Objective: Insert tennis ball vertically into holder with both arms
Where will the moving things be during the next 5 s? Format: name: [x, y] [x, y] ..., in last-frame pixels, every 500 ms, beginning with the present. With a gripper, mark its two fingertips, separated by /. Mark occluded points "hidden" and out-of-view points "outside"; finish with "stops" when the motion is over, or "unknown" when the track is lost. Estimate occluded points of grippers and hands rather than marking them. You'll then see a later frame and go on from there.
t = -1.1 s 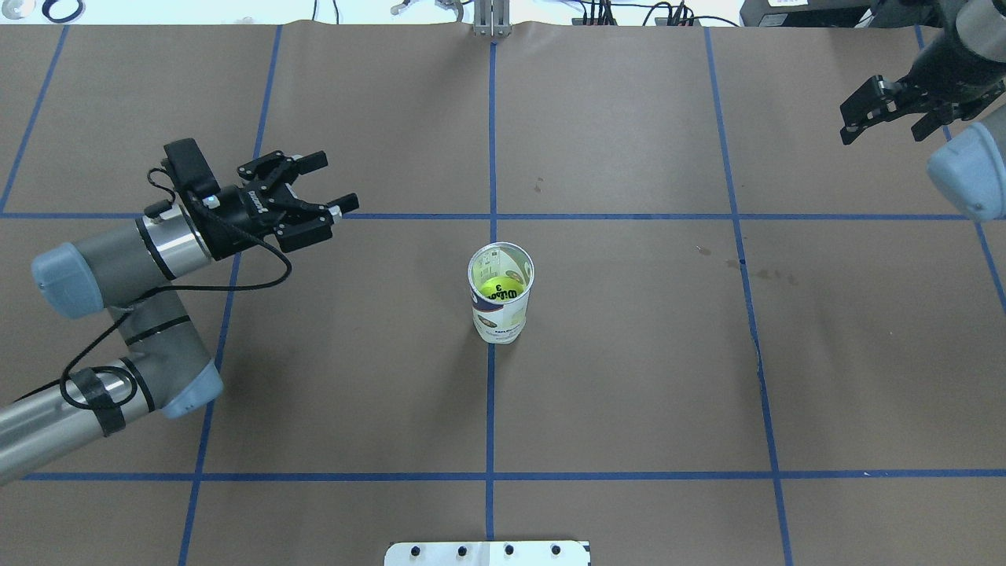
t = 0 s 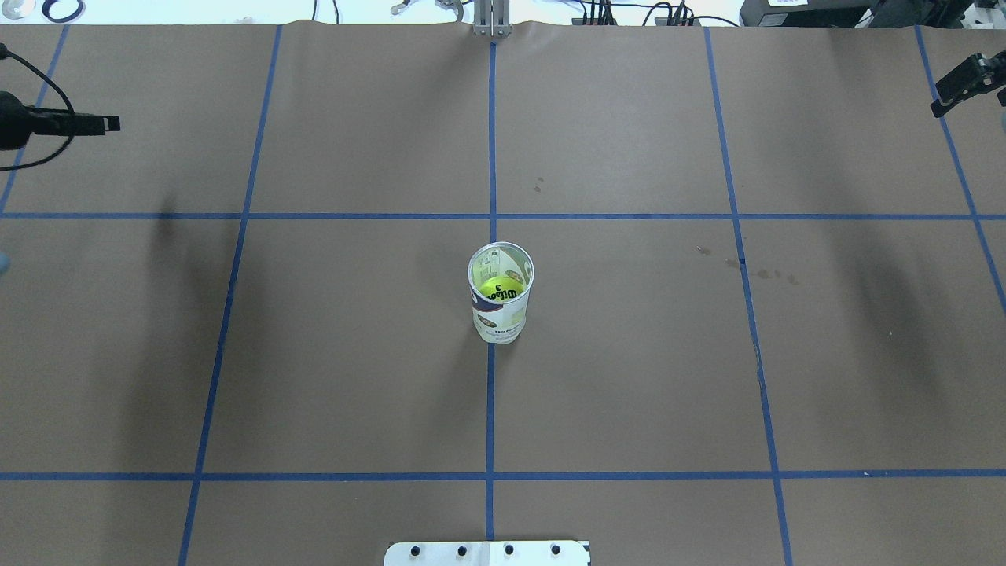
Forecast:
robot's left gripper: [68, 121]/[112, 123] outside/[30, 123] outside outside outside outside outside outside outside outside outside
robot's right gripper: [938, 115]/[998, 104] [968, 113]/outside [1002, 132]/outside outside outside outside outside outside outside outside outside

